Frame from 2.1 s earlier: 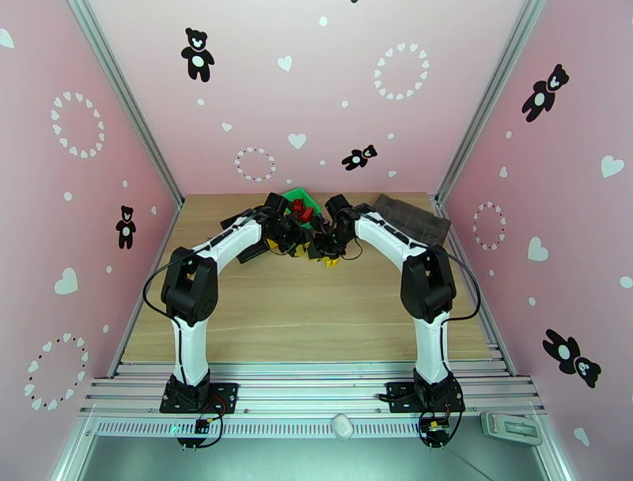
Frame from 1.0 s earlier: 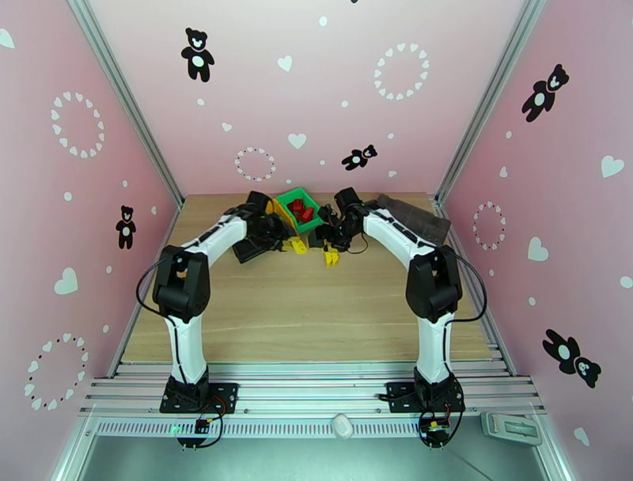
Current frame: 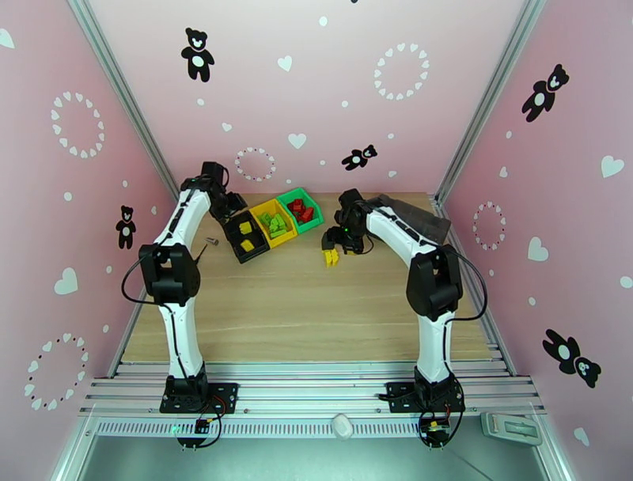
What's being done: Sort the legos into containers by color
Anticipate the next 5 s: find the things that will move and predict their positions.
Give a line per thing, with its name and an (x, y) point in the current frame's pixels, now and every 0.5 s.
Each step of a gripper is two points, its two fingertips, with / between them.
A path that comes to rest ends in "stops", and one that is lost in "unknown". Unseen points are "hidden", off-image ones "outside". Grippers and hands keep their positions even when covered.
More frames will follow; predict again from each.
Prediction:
yellow lego brick: hidden hidden (326, 244) hidden hidden hidden hidden hidden hidden (238, 236) (240, 241)
left gripper: (228, 224)/(246, 211) (256, 248)/(276, 235) (290, 257)/(313, 247) (311, 251)/(331, 245) (318, 250)/(335, 245) (318, 249)/(332, 245) (316, 248)/(328, 243) (306, 246)/(316, 241) (266, 240)/(276, 234) (233, 234)/(245, 228) (244, 241)/(263, 232)
right gripper: (327, 248)/(351, 253) (329, 245)/(351, 249) (340, 255)/(362, 260) (352, 268)/(375, 273) (355, 272)/(379, 277) (354, 272)/(378, 278) (351, 271)/(375, 277) (345, 268)/(369, 274) (327, 259)/(350, 265) (312, 253)/(335, 258) (322, 259)/(345, 263)

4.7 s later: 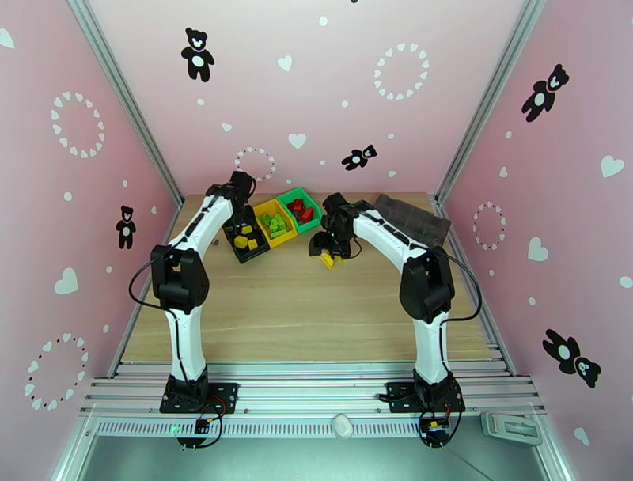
yellow curved lego: (326, 260) (326, 260) (326, 260) hidden hidden hidden hidden (243, 239) (243, 243) (243, 245) hidden
left gripper: (232, 233)/(247, 227) (252, 246)/(274, 236) (311, 264)/(332, 257) (315, 265)/(333, 258) (319, 265)/(333, 258) (292, 257)/(306, 250) (265, 248)/(278, 242) (237, 239)/(250, 234) (254, 246)/(272, 235) (268, 253)/(290, 239) (274, 266)/(296, 249)
right gripper: (314, 254)/(337, 258) (327, 261)/(350, 266) (348, 271)/(373, 276) (352, 273)/(377, 280) (356, 275)/(381, 283) (345, 268)/(369, 274) (333, 260)/(356, 266) (321, 252)/(344, 257) (327, 255)/(350, 258) stops

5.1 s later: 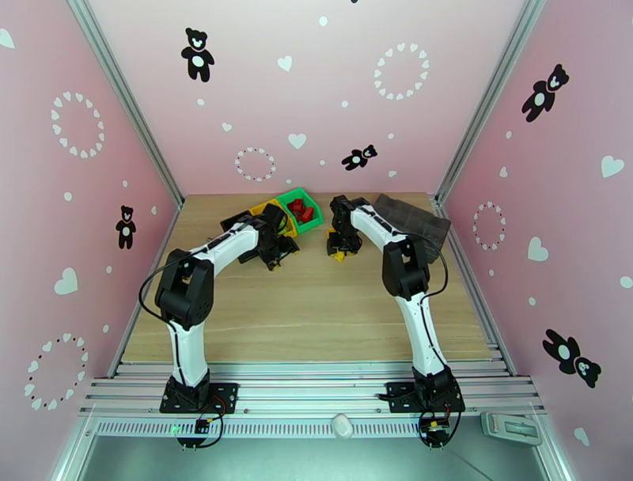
yellow curved lego: (340, 255) (339, 254) (318, 250) (297, 245) (272, 240) (249, 235) (250, 237) (250, 237) hidden hidden (250, 237)
left gripper: (275, 268)/(297, 251) (270, 267)/(292, 250) (259, 263)/(277, 245) (247, 260)/(263, 239) (233, 264)/(248, 240) (219, 278)/(236, 249) (223, 273)/(241, 244) (247, 263)/(267, 238) (270, 257)/(290, 236) stops
right gripper: (331, 253)/(350, 254) (333, 250)/(346, 251) (314, 245)/(326, 248) (295, 240)/(306, 245) (272, 233)/(282, 241) (248, 225)/(259, 236) (259, 214)/(276, 229) (301, 214)/(320, 222) (329, 228)/(349, 230) (328, 233)/(345, 234) (327, 237)/(342, 238)

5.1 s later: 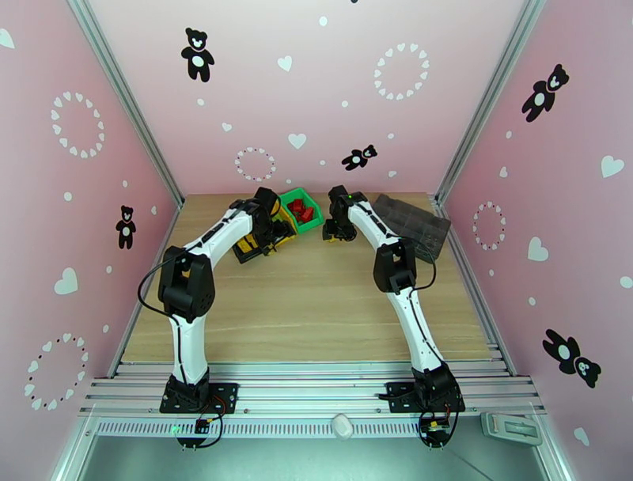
yellow printed lego block: (332, 236) (316, 240) (299, 244) (275, 240) (251, 231) (246, 230) stops
left gripper: (271, 252)/(293, 234) (258, 252)/(277, 231) (244, 252)/(262, 229) (229, 255)/(245, 230) (215, 260)/(232, 233) (208, 261)/(228, 232) (190, 254)/(218, 226) (150, 240)/(193, 213) (135, 238)/(185, 215) (159, 256)/(202, 238) (179, 271)/(216, 256)
right gripper: (326, 238)/(341, 239) (312, 239)/(325, 242) (297, 240)/(309, 245) (275, 235)/(285, 242) (253, 223)/(262, 235) (256, 219)/(270, 233) (288, 220)/(310, 230) (336, 222)/(366, 228) (369, 232)/(403, 235) (379, 254)/(411, 254) (387, 272)/(416, 270)

